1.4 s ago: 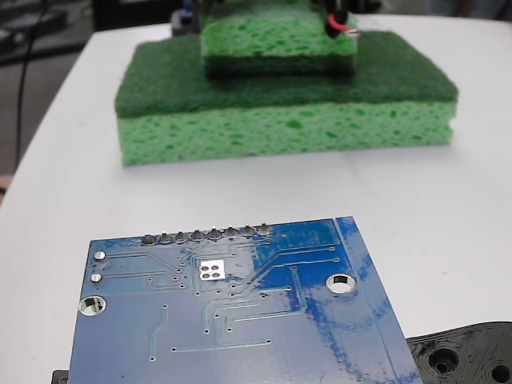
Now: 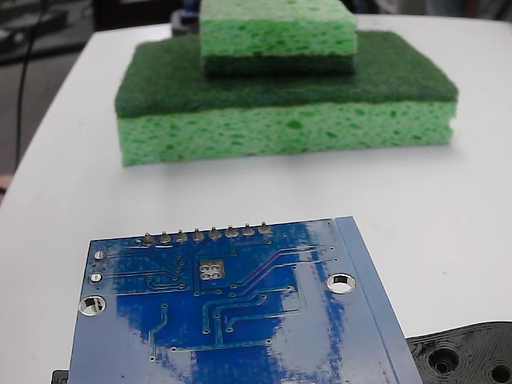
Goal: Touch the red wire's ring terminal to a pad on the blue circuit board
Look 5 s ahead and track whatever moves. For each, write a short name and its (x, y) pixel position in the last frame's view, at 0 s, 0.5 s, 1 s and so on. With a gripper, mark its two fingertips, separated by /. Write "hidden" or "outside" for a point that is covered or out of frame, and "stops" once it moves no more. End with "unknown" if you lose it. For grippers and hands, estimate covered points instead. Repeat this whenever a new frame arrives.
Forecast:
red wire with ring terminal: hidden (195, 68) (203, 142) (210, 179) (210, 206) (206, 218) (202, 222) (196, 224) hidden hidden hidden
black robot gripper: outside (214, 44)/(4, 66) (219, 95)/(7, 117) (222, 122)/(11, 146) (224, 145)/(18, 170) (221, 153)/(18, 177) (216, 159)/(17, 182) (212, 163)/(15, 185) outside outside outside

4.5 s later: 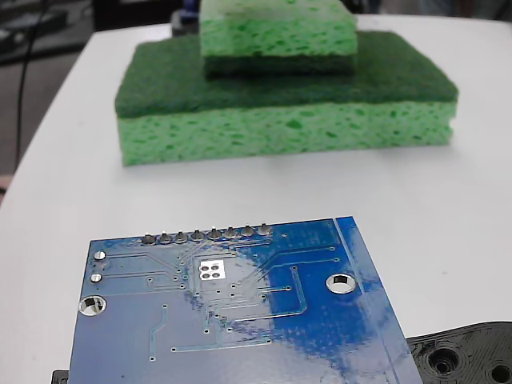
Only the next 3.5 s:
red wire with ring terminal: hidden hidden (348, 20) (352, 24) (354, 24) stops

